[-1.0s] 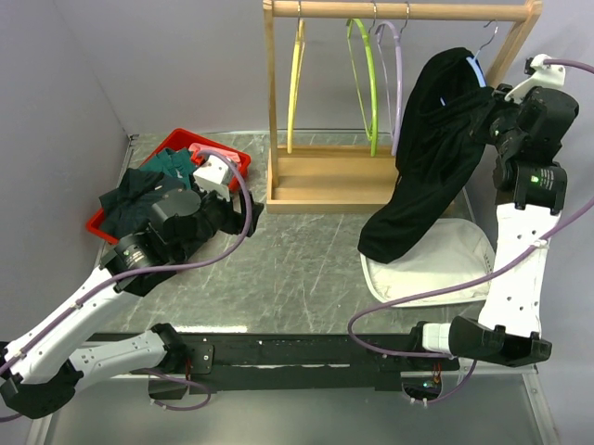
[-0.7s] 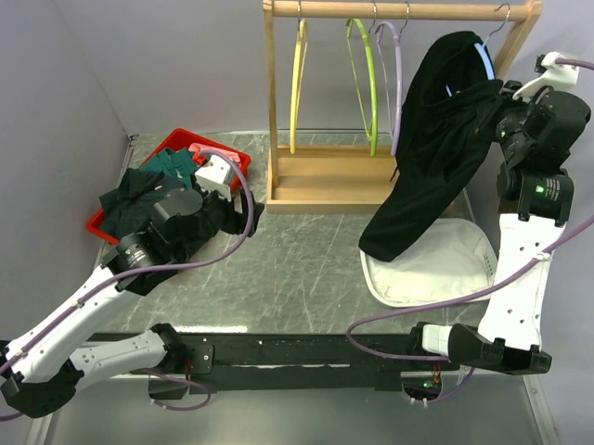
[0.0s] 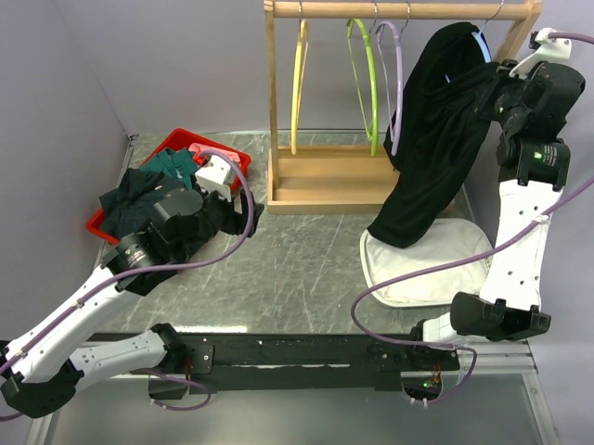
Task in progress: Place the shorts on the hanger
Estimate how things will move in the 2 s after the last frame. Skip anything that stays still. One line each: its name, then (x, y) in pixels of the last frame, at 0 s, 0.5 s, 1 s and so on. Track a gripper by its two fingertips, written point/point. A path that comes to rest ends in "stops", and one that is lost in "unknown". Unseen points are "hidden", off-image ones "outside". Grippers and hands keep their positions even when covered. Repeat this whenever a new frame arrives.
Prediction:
robot's left gripper: (233, 194)/(263, 206) (232, 194)/(262, 206) (230, 194)/(265, 205) (245, 204)/(278, 211) (245, 241)/(275, 242)
robot's right gripper: (480, 86)/(486, 87) (474, 91)/(479, 92) (467, 85)/(506, 98) (400, 175)/(430, 186) (328, 248)/(354, 251)

